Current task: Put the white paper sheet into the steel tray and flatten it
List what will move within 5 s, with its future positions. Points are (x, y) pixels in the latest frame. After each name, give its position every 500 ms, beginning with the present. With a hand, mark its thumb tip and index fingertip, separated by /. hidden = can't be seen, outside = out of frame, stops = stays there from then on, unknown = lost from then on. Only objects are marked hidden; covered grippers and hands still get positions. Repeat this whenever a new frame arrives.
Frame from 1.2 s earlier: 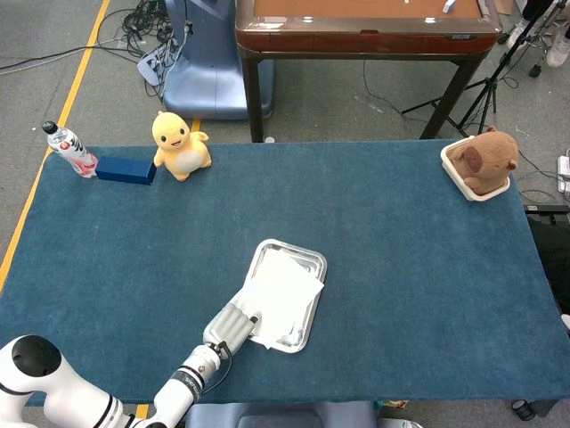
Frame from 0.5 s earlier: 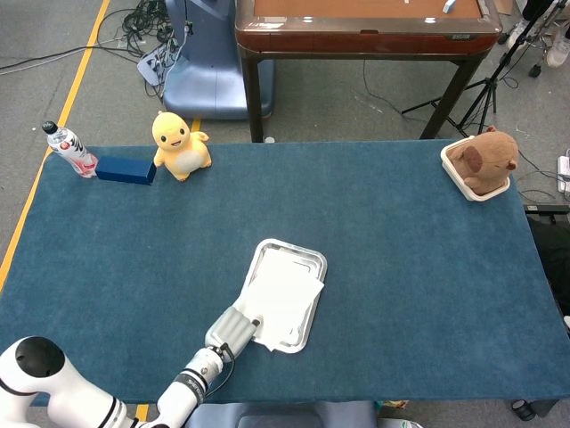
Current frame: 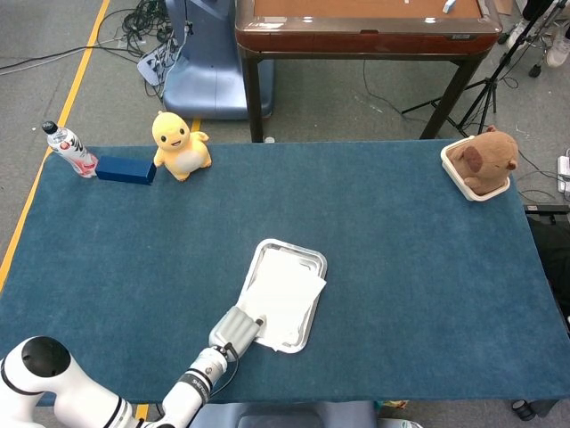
left robot hand: (254, 324) (255, 321) (254, 320) (258, 326) (261, 327) (261, 324) (261, 325) (262, 326) (262, 326) (258, 328) (236, 321)

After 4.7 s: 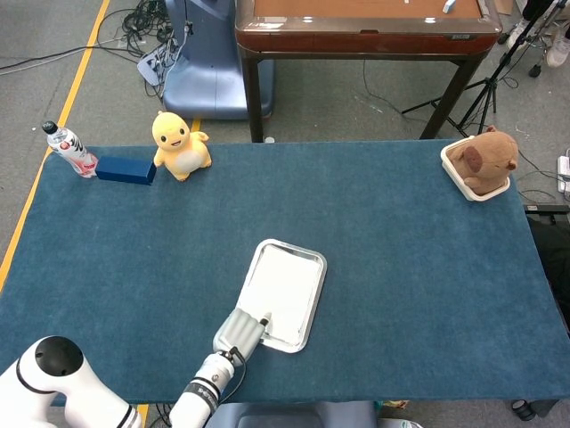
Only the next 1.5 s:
left robot hand: (255, 328) (223, 317) (179, 298) (126, 300)
right robot hand: outside outside (551, 315)/(568, 263) (533, 315)/(557, 259)

